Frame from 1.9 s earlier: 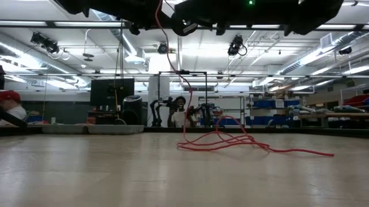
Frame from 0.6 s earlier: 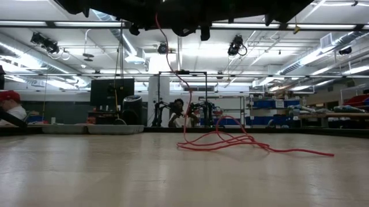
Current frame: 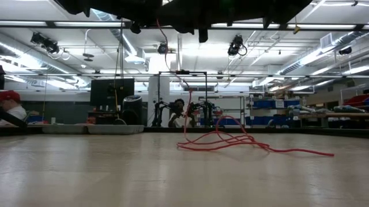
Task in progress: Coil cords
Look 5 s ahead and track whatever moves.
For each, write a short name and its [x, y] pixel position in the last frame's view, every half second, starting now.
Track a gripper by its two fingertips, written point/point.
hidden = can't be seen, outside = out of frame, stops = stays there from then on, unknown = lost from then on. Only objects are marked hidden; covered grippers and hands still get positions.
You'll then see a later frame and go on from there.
black cord spool: [184, 19] [186, 19] [188, 20] [182, 38] [175, 51] [174, 43] [176, 30] [179, 41] [175, 49] [167, 53] [170, 45]
red cord: [225, 130] [226, 131] [229, 132] [235, 130] [242, 127] [241, 125] [238, 130] [239, 130] [241, 127] [244, 123] [242, 123]
robot's left gripper: [176, 22]/[176, 22] [176, 23]/[176, 23] [180, 21]/[180, 21] [173, 42]/[173, 42] [166, 51]/[166, 51] [165, 43]/[165, 43] [168, 32]/[168, 32] [177, 32]/[177, 32] [163, 53]/[163, 53] [155, 53]/[155, 53] [160, 42]/[160, 42]
robot's right gripper: [156, 14]/[159, 19] [159, 33]/[159, 33] [187, 73]/[187, 73] [232, 62]/[232, 62] [247, 26]/[247, 26] outside [207, 35]/[207, 35] [237, 68]/[237, 68] [251, 30]/[251, 30] outside outside

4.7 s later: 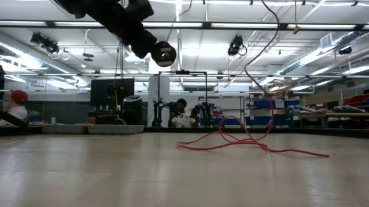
black cord spool: [164, 54] [173, 39] [183, 26] [189, 17] [189, 18] [190, 20] [188, 21] [186, 22] [183, 22] [186, 25] [184, 39]
red cord: [245, 121] [239, 124] [233, 128] [228, 134] [228, 133] [228, 132] stops
robot's left gripper: [156, 51]/[156, 51] [164, 39]/[164, 39] [177, 27]/[177, 27] [180, 22]/[180, 21] [182, 17]/[182, 17] [181, 22]/[181, 22] [177, 36]/[177, 36] [166, 41]/[166, 41] [175, 26]/[175, 26] [181, 21]/[181, 21] [176, 40]/[176, 40]
robot's right gripper: outside outside [229, 46]/[229, 47] [220, 53]/[222, 55] [199, 44]/[201, 45] [203, 56]/[203, 56] [209, 41]/[209, 41] outside [206, 37]/[206, 37] [233, 82]/[233, 82] [259, 80]/[262, 78]

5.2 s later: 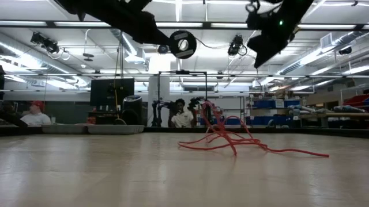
black cord spool: [183, 44] [174, 46] [170, 37] [183, 19] [189, 17] [185, 27] [188, 18] [192, 4] [193, 3] [193, 1] [188, 9]
robot's left gripper: [173, 45]/[173, 45] [165, 46]/[165, 46] [161, 38]/[161, 38] [180, 12]/[180, 12] [176, 28]/[176, 28] [176, 28]/[176, 28] [180, 18]/[180, 18] [184, 1]/[184, 1] outside outside [182, 12]/[182, 12]
robot's right gripper: [256, 66]/[259, 63] [232, 4]/[234, 1] outside [211, 31]/[212, 30] [221, 45]/[223, 43] [217, 43]/[215, 45] [208, 50]/[208, 49] [204, 37]/[205, 38] [193, 30]/[193, 32] [185, 34]/[185, 34] [194, 49]/[194, 49]

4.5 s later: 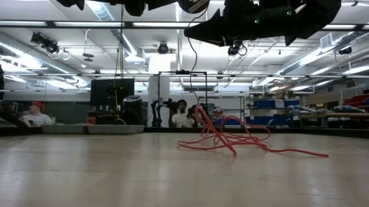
black cord spool: [193, 1] [188, 9] [182, 18] [178, 23] [181, 27] [179, 43] [179, 51] [182, 45] [189, 20] hidden hidden
robot's left gripper: outside [182, 12]/[182, 12] [161, 31]/[161, 31] [171, 22]/[171, 22] [172, 24]/[172, 24] [168, 46]/[168, 46] [168, 50]/[168, 50] [174, 50]/[174, 50] [182, 24]/[182, 24] outside outside
robot's right gripper: [185, 34]/[185, 34] [194, 49]/[194, 49] [198, 35]/[198, 35] [198, 75]/[199, 75] [208, 75]/[209, 75] [208, 60]/[209, 60] [204, 70]/[205, 70] [203, 67]/[203, 68] [207, 39]/[205, 43] [201, 17]/[203, 19] [208, 41]/[211, 40]

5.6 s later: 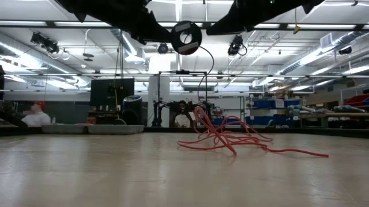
black cord spool: [186, 38] [188, 29] [189, 24] [190, 22] [189, 23] [190, 27] [194, 31] [195, 30] [193, 25] [191, 20] [191, 20]
robot's left gripper: [176, 41]/[176, 41] [180, 30]/[180, 30] [181, 25]/[181, 25] [182, 23]/[182, 23] [182, 23]/[182, 23] [182, 20]/[182, 21] [171, 11]/[171, 11] [176, 22]/[176, 22] [176, 26]/[177, 27] [180, 20]/[180, 21] [183, 22]/[183, 22]
robot's right gripper: [207, 32]/[207, 33] [199, 16]/[199, 18] [193, 12]/[193, 13] [193, 14]/[193, 16] [193, 13]/[193, 14] [194, 20]/[194, 20] [196, 28]/[196, 28] [198, 21]/[198, 21] [195, 14]/[195, 14] [195, 11]/[195, 11] [194, 11]/[194, 11]

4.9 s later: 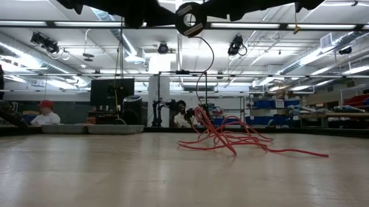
black cord spool: [191, 20] [190, 21] [189, 22] [189, 23] [191, 24] [192, 26] [192, 31] [192, 31] [192, 28] [190, 25] [188, 21]
robot's left gripper: [183, 22]/[183, 22] [182, 23]/[182, 23] [181, 28]/[181, 28] [181, 27]/[181, 27] [181, 28]/[181, 28] [188, 30]/[188, 30] [187, 33]/[187, 33] [180, 25]/[181, 23] [172, 25]/[173, 23] [176, 27]/[177, 24] [180, 28]/[180, 25]
robot's right gripper: [194, 11]/[194, 11] [193, 7]/[195, 7] [206, 8]/[209, 6] [212, 6]/[211, 7] [200, 20]/[201, 21] [195, 27]/[196, 27] [196, 30]/[196, 30] [197, 30]/[197, 30] [197, 23]/[197, 23] [196, 21]/[196, 21] [195, 13]/[195, 13]

